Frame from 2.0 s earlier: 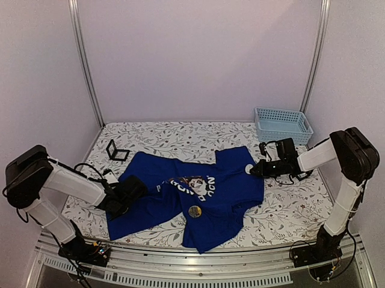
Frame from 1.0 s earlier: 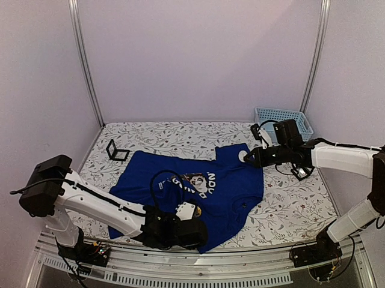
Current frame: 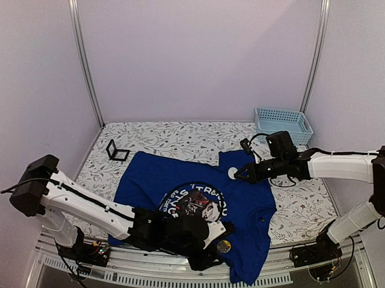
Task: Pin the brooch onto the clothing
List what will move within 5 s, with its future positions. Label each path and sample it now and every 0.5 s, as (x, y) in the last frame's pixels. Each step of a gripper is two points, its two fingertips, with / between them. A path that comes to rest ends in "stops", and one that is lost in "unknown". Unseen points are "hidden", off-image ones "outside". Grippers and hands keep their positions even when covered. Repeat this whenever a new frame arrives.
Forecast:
white round brooch: (233, 173) (233, 172) (235, 162) (235, 161) (233, 167) (228, 174) (222, 187) (220, 192) (221, 193) (221, 195) (216, 199)
blue printed T-shirt: (200, 206) (198, 202) (196, 197) (195, 195) (195, 195) (195, 195) stops
yellow and dark round brooch: (224, 247) (217, 240) (210, 233) (208, 228) (210, 226) (211, 225) (211, 225) (211, 225) (212, 224) (214, 222) (216, 220)
robot's left gripper: (216, 250)/(223, 261) (142, 233)/(155, 230) (119, 235)/(131, 231) (114, 227)/(129, 227) (187, 204)/(201, 213) (201, 209)/(205, 212) (199, 209)/(203, 212) (202, 213)/(204, 216) (202, 220)/(202, 220) (206, 212)/(206, 212) (209, 209)/(209, 209)
robot's right gripper: (236, 176)/(236, 176) (232, 184)/(232, 184) (238, 163)/(238, 163) (241, 156)/(241, 156) (233, 160)/(233, 160) (229, 175)/(229, 175) (223, 193)/(223, 193) (224, 195)/(224, 195) (224, 197)/(224, 197) (223, 197)/(223, 197) (220, 201)/(220, 201)

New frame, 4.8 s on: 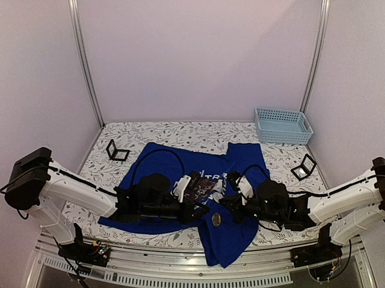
white round brooch: (218, 197) (214, 201) (210, 204) (207, 210) stops
yellow and dark round brooch: (216, 220) (216, 220) (215, 221) (213, 224) (211, 227) (210, 227) (211, 227) (212, 226) (214, 225) (213, 226) (212, 228)
robot's left gripper: (208, 209)/(208, 209) (209, 209)/(209, 209) (208, 210)/(208, 210) (200, 207)/(205, 211) (198, 224)/(202, 232) (200, 220)/(204, 224) (210, 218)/(210, 219) (209, 214)/(210, 217) (192, 213)/(201, 227) (189, 204)/(196, 214) (199, 212)/(201, 215)
robot's right gripper: (220, 200)/(220, 200) (218, 202)/(218, 202) (212, 208)/(212, 208) (210, 213)/(210, 213) (207, 215)/(207, 215) (207, 214)/(207, 214) (207, 212)/(207, 212) (207, 210)/(207, 210) (210, 212)/(210, 211) stops

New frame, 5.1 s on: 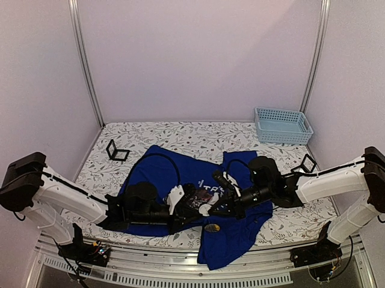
white round brooch: (205, 210) (205, 210) (205, 211) (207, 212) (209, 213) (210, 211) (212, 209) (214, 208) (215, 206) (216, 205) (216, 203)
yellow and dark round brooch: (212, 228) (212, 228) (212, 229) (213, 229) (214, 230) (213, 228) (212, 226) (214, 224) (216, 221) (216, 220) (215, 218)
robot's left gripper: (200, 213)/(201, 215) (200, 214)/(201, 217) (202, 213)/(202, 213) (203, 215)/(203, 215) (206, 216)/(206, 216) (206, 216)/(206, 216) (210, 213)/(210, 214) (212, 211)/(212, 211) (213, 211)/(213, 211) (214, 209)/(214, 209) (214, 207)/(214, 208)
robot's right gripper: (208, 213)/(208, 213) (208, 215)/(208, 215) (206, 214)/(206, 212) (216, 214)/(217, 207) (217, 226)/(217, 217) (213, 221)/(213, 221) (212, 219)/(212, 219) (216, 214)/(216, 214) (218, 212)/(218, 212) (218, 210)/(218, 210) (218, 208)/(218, 207)

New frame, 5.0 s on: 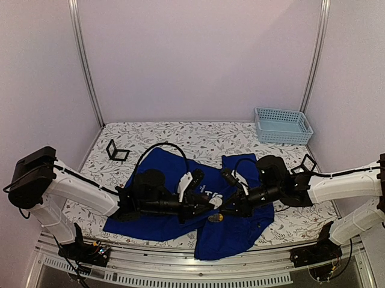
white round brooch: (216, 203) (214, 213) (215, 217) (214, 217) (214, 218) (214, 215) (214, 214) (213, 209) (213, 206) (213, 207) (216, 202)
yellow and dark round brooch: (215, 218) (218, 225) (218, 230) (218, 231) (218, 231) (218, 234) (217, 242) stops
robot's left gripper: (213, 208)/(214, 208) (212, 221)/(212, 221) (212, 221)/(212, 221) (212, 221)/(212, 221) (209, 218)/(210, 222) (203, 219)/(205, 226) (210, 219)/(211, 223) (201, 213)/(204, 221) (198, 199)/(204, 212) (208, 207)/(209, 213) (206, 207)/(209, 217)
robot's right gripper: (218, 209)/(218, 207) (222, 195)/(223, 188) (219, 214)/(218, 206) (218, 217)/(218, 214) (215, 218)/(215, 218) (216, 215)/(216, 215) (216, 214)/(216, 214) (214, 209)/(214, 209) (218, 206)/(218, 206) (216, 208)/(216, 208) (216, 202)/(216, 202)

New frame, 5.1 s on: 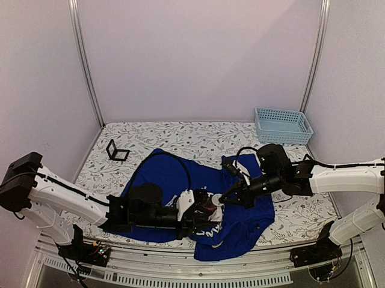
white round brooch: (218, 200) (243, 193) (241, 169) (238, 167) (235, 175) (232, 183) (226, 191) (220, 197) stops
blue printed T-shirt: (195, 203) (194, 201) (190, 192) stops
yellow and dark round brooch: (217, 244) (215, 241) (201, 225) (203, 219) (205, 218) (205, 218) (205, 218) (204, 217) (205, 219) stops
robot's left gripper: (212, 213)/(214, 223) (179, 189)/(186, 192) (165, 168)/(173, 167) (179, 175)/(187, 179) (215, 200)/(218, 209) (214, 203)/(216, 209) (212, 208)/(212, 208) (213, 206)/(213, 206) (215, 209)/(215, 209) (215, 209)/(215, 209) (215, 213)/(215, 213)
robot's right gripper: (221, 200)/(221, 200) (246, 195)/(246, 195) (244, 168)/(244, 168) (243, 163)/(243, 163) (239, 181)/(239, 181) (233, 184)/(233, 184) (228, 194)/(228, 194) (221, 198)/(221, 198) (220, 195)/(220, 195) (219, 199)/(219, 199) (220, 195)/(220, 195)

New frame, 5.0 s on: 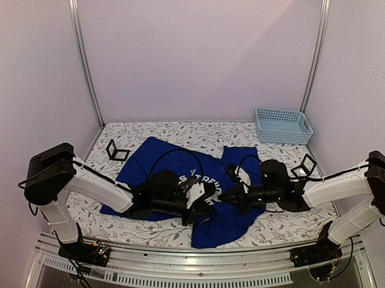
white round brooch: (217, 196) (219, 198) (220, 200) (217, 204) (215, 207) (215, 210) (217, 215) stops
yellow and dark round brooch: (205, 221) (204, 222) (204, 223) (204, 223) (204, 223) (204, 226) (204, 231) (203, 233) (204, 232) stops
robot's left gripper: (215, 212)/(215, 212) (215, 215)/(215, 215) (215, 213)/(215, 214) (215, 213)/(215, 214) (215, 213)/(215, 213) (214, 209)/(214, 211) (209, 198)/(213, 206) (203, 213)/(210, 229) (206, 211)/(213, 226) (213, 212)/(216, 220) (215, 214)/(217, 217)
robot's right gripper: (219, 196)/(220, 196) (226, 191)/(226, 191) (224, 199)/(224, 199) (219, 204)/(219, 204) (216, 209)/(216, 209) (217, 212)/(217, 212) (220, 215)/(220, 215) (220, 218)/(220, 218) (219, 215)/(219, 215) stops

